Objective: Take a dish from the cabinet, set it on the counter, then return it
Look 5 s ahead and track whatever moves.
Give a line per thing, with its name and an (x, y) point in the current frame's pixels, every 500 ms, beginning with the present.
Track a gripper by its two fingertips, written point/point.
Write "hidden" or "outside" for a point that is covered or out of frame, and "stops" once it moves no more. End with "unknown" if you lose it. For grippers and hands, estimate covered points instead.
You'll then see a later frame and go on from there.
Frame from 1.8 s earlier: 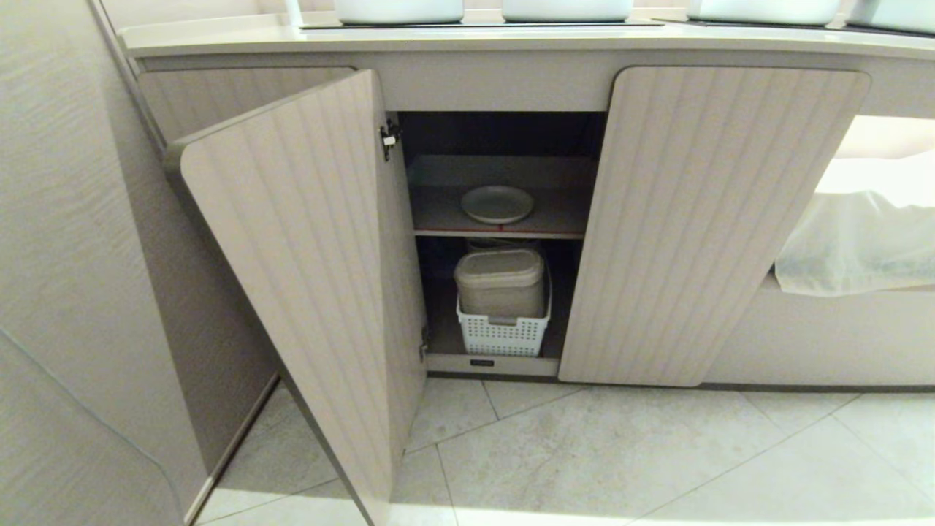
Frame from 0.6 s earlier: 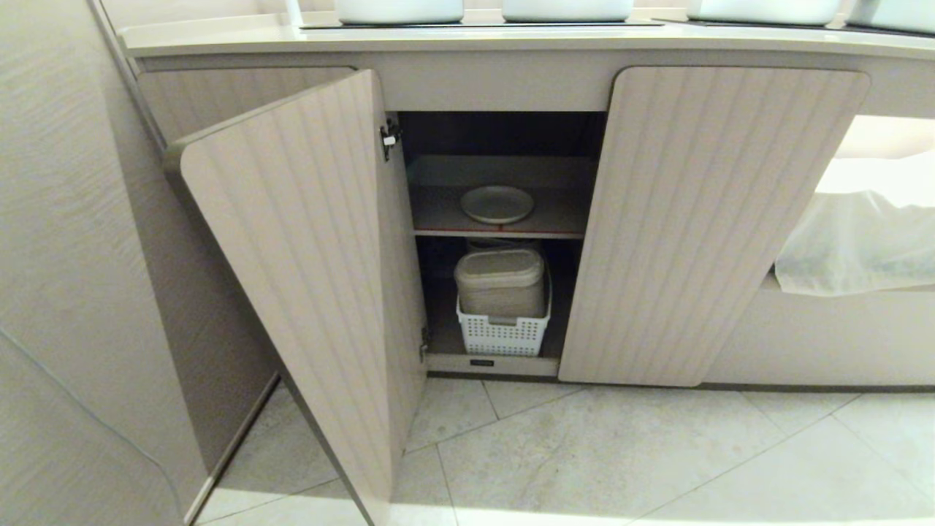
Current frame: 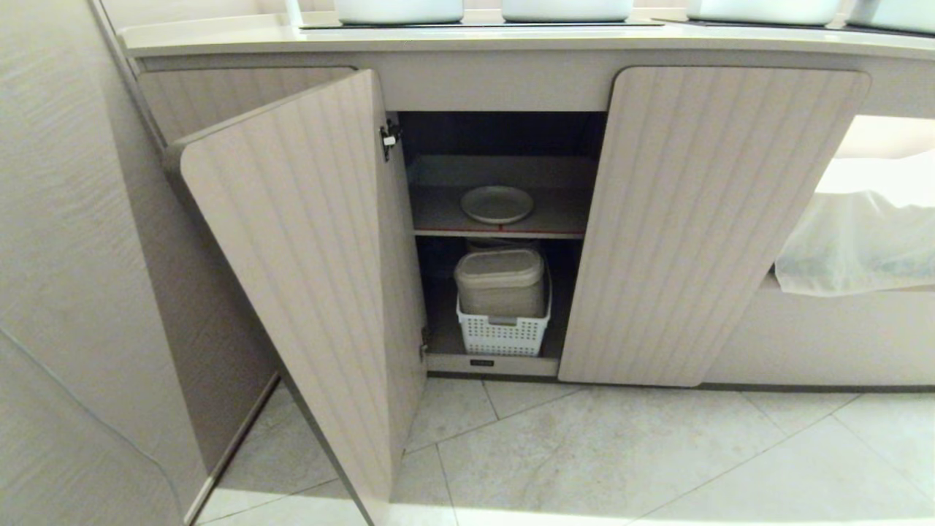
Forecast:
cream round plate: (497, 205) (495, 205) (473, 205) (447, 205) (410, 205) (386, 206) (388, 205) (390, 205) (390, 205) (390, 205) (385, 218)

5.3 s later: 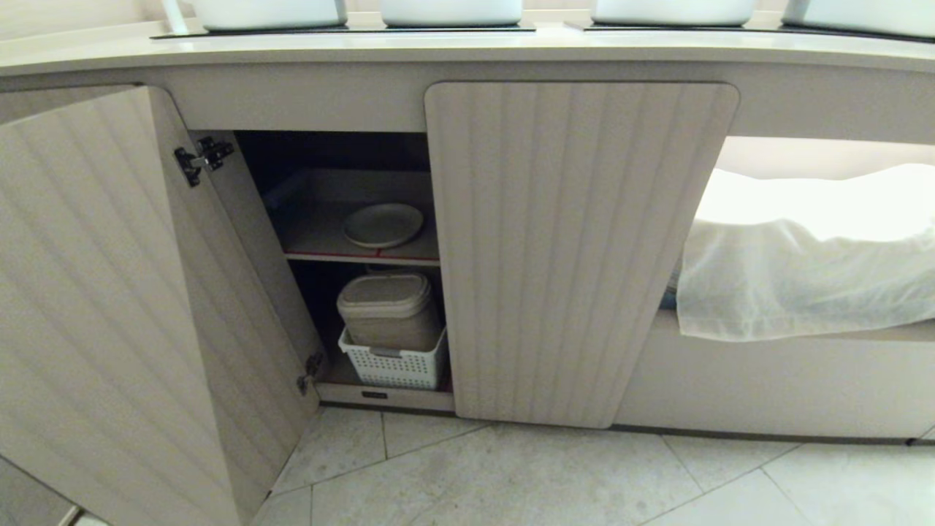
cream round plate: (383, 225) (375, 247) (367, 264) stops
robot's left gripper: outside outside outside outside outside outside outside outside outside outside (115, 411)/(119, 411)

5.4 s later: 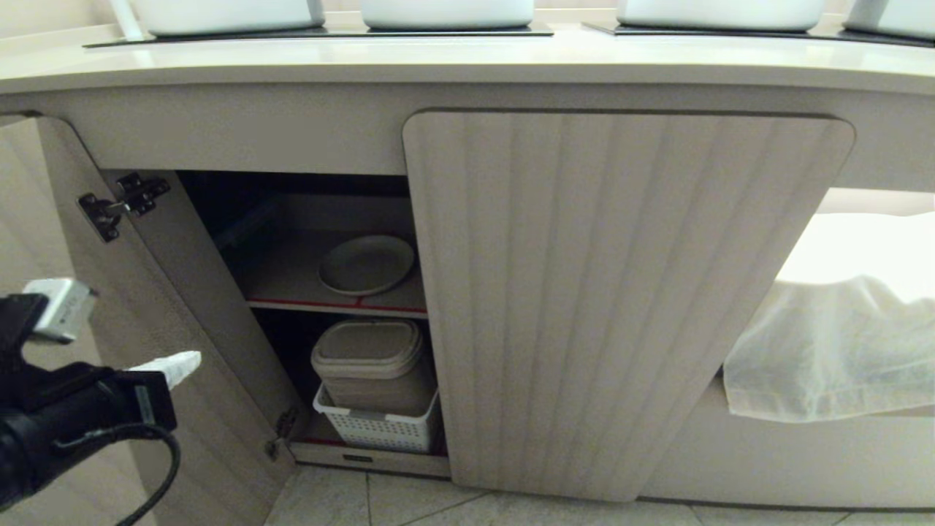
robot's left gripper: (185, 362)/(187, 362) (245, 331)/(247, 331) (277, 296)/(279, 296) (293, 277)/(295, 277) (295, 266)/(296, 265) (299, 254)/(301, 254) (302, 248)/(303, 248) (302, 246)/(303, 246) (303, 246)/(304, 246) (285, 247)/(313, 242) (273, 247)/(318, 240)

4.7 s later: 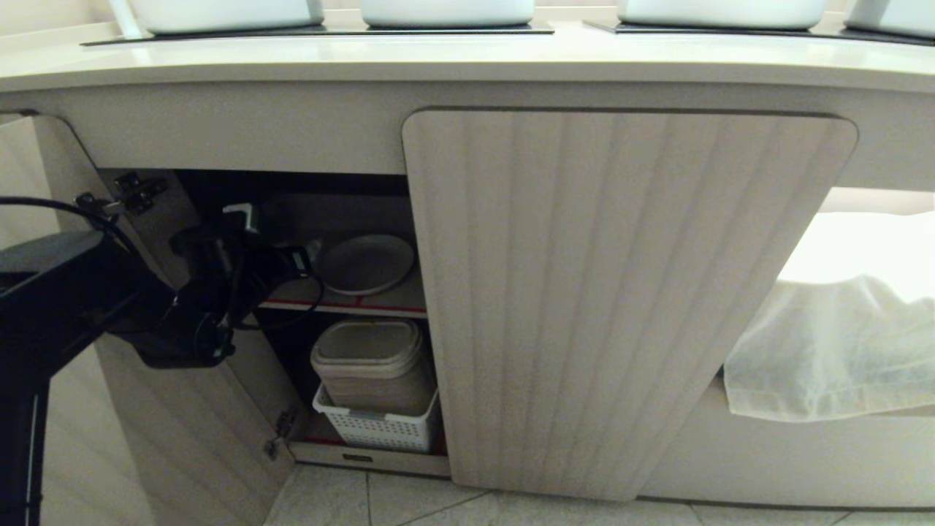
robot's left gripper: (281, 246)/(316, 241) (269, 244)/(316, 236) (267, 250)/(317, 241) (267, 254)/(319, 244) (274, 258)/(325, 248) (280, 262)/(329, 249) (285, 262)/(333, 250) (287, 263)/(334, 247) (291, 272)/(339, 259) (290, 279)/(339, 267) (288, 279)/(337, 271)

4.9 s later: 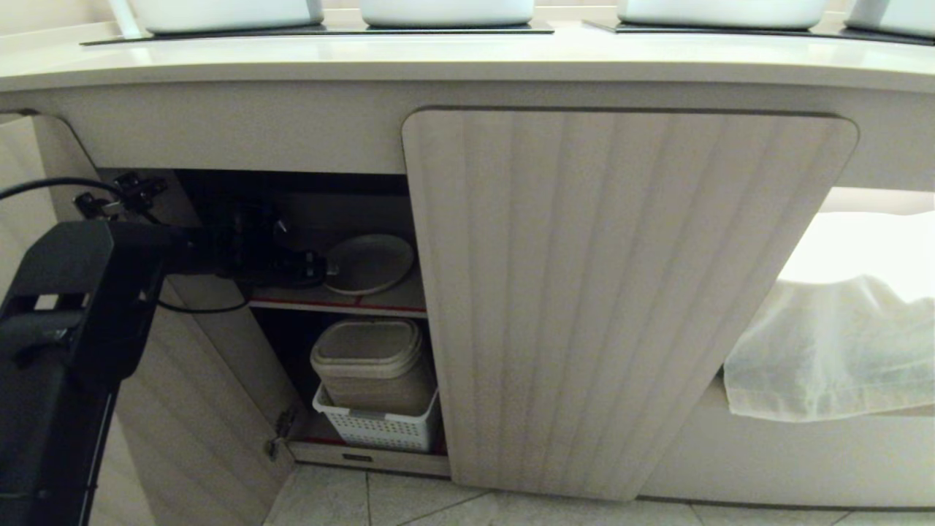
cream round plate: (367, 264) (367, 264) (367, 264) (367, 264) (367, 264) (367, 270) (368, 278) (366, 278) (364, 279) (360, 286) (356, 292)
robot's left gripper: (288, 279)/(337, 270) (290, 283)/(339, 275) (295, 283)/(343, 276) (295, 282)/(343, 275) (297, 283)/(344, 276) (310, 280)/(332, 276) (320, 278)/(323, 277) (318, 276)/(320, 276) (314, 274)/(317, 274) (309, 285)/(311, 284) (302, 293)/(305, 292)

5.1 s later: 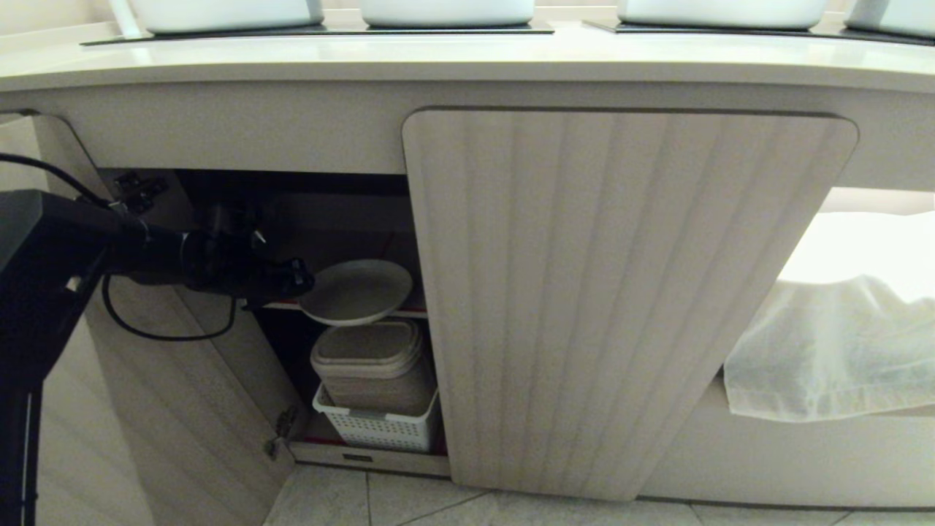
cream round plate: (355, 292) (349, 300) (337, 330) (325, 360) (312, 395) (296, 441) (283, 481) (279, 492) (280, 498) (282, 503) (285, 504)
robot's left gripper: (302, 293)/(304, 292) (297, 299)/(300, 298) (285, 325)/(288, 324) (262, 359)/(265, 358) (234, 391)/(238, 389) (213, 436)/(217, 434) (184, 496)/(188, 494) (178, 499)/(182, 498) (178, 504)/(183, 503) (179, 509)/(184, 507) (185, 510)/(189, 508)

